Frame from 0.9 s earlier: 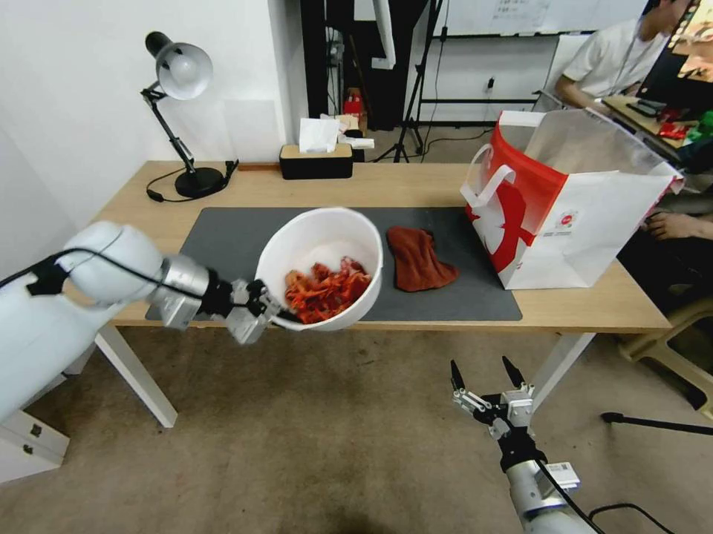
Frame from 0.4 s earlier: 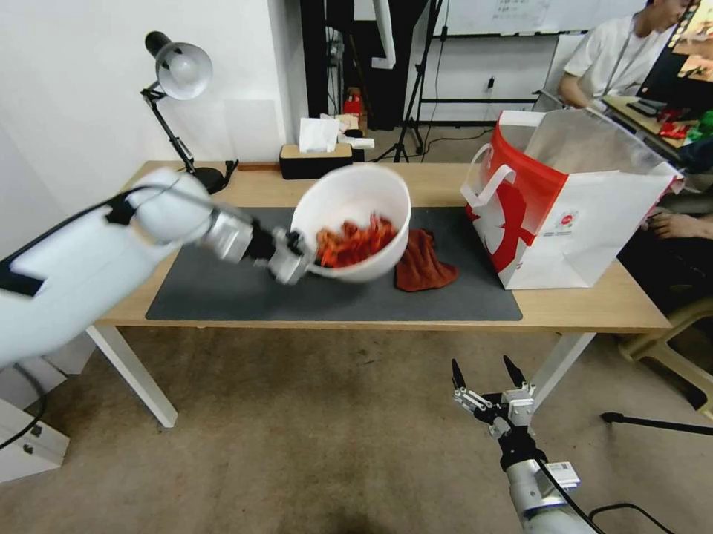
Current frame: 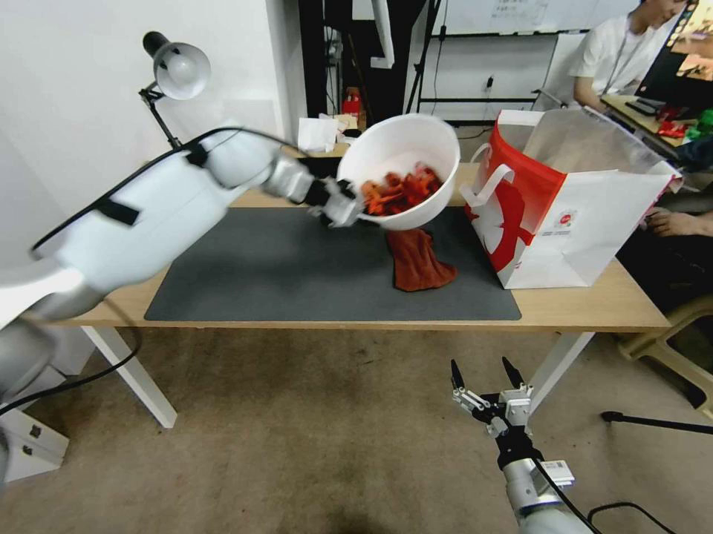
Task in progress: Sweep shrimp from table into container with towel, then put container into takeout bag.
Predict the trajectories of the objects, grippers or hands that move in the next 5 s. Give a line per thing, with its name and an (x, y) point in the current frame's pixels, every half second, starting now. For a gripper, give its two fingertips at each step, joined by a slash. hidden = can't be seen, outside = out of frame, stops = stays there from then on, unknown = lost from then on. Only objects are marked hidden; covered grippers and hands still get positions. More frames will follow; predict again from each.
white container with shrimp: (399, 171) (444, 98) (546, 69) (553, 112) (559, 156) (552, 174) (546, 191) stops
robot's left gripper: (382, 218)/(382, 218) (425, 156)/(425, 157) (513, 137)/(513, 137) (531, 171)/(530, 171) (545, 163)/(533, 182) (570, 107)/(555, 163) (540, 95)/(605, 101) (435, 128)/(488, 128) (299, 197)/(345, 203) (227, 295)/(279, 304) (213, 340)/(264, 343)
robot's right gripper: (504, 360)/(455, 362) (503, 362)/(454, 364) (508, 361)/(459, 363) (510, 366)/(460, 368) (510, 365)/(460, 367) (509, 365)/(460, 367) (506, 364)/(457, 367) (512, 361)/(462, 362) (513, 353)/(461, 354) (515, 343)/(462, 346) (518, 342)/(464, 345)

